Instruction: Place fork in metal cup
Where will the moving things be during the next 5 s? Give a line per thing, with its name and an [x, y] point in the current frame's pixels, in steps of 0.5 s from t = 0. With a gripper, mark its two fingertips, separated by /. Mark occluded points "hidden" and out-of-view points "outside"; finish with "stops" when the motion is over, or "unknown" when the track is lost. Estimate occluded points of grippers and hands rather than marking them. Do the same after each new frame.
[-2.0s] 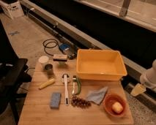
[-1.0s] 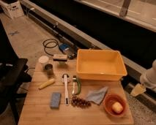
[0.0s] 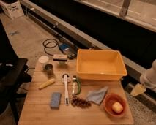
robot's right gripper: [132, 94]/[140, 79] [132, 94]/[140, 78] [123, 93]/[128, 75] [112, 95]/[115, 76] [112, 94]/[116, 75] [103, 86]/[106, 68] [91, 83]/[92, 65] [82, 82]/[82, 63] [83, 82]/[84, 64] [75, 82]/[78, 65] [66, 83]/[68, 66]

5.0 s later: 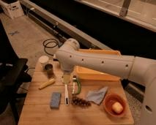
metal fork: [74, 85] [74, 85] [74, 85] [74, 85] [74, 85] [74, 85] [74, 86] [74, 86] [74, 86] [73, 86] [77, 87]
green chili pepper: [79, 87] [79, 87] [79, 87] [79, 87] [79, 87] [79, 87] [79, 87] [79, 87] [79, 87] [79, 87] [83, 82]
bunch of red grapes: [80, 102] [80, 102] [80, 102] [80, 102] [80, 102] [80, 102] [80, 102] [80, 102] [80, 102] [80, 102] [83, 103]
robot's right gripper: [66, 83]/[68, 66] [65, 86]/[66, 71] [66, 88]/[67, 73] [66, 87]/[69, 73] [67, 87]/[72, 75] [68, 87]/[75, 76] [69, 88]/[76, 76] [69, 88]/[76, 76] [69, 87]/[75, 78] [71, 84]/[73, 81] [71, 83]/[71, 82]

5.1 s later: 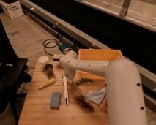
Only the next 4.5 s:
metal fork: [78, 88] [77, 85] [73, 72] [67, 64] [63, 59] [57, 59] [49, 60] [46, 61] [47, 64] [48, 66]
robot's right gripper: [71, 82]/[71, 81] [69, 77]/[70, 76] [67, 65]/[67, 64] [60, 52]/[60, 51] [59, 51]/[60, 50] [51, 48]/[51, 47] [44, 47]/[45, 46] [44, 50]/[44, 49] [44, 55]/[46, 51] [44, 61]/[50, 52]

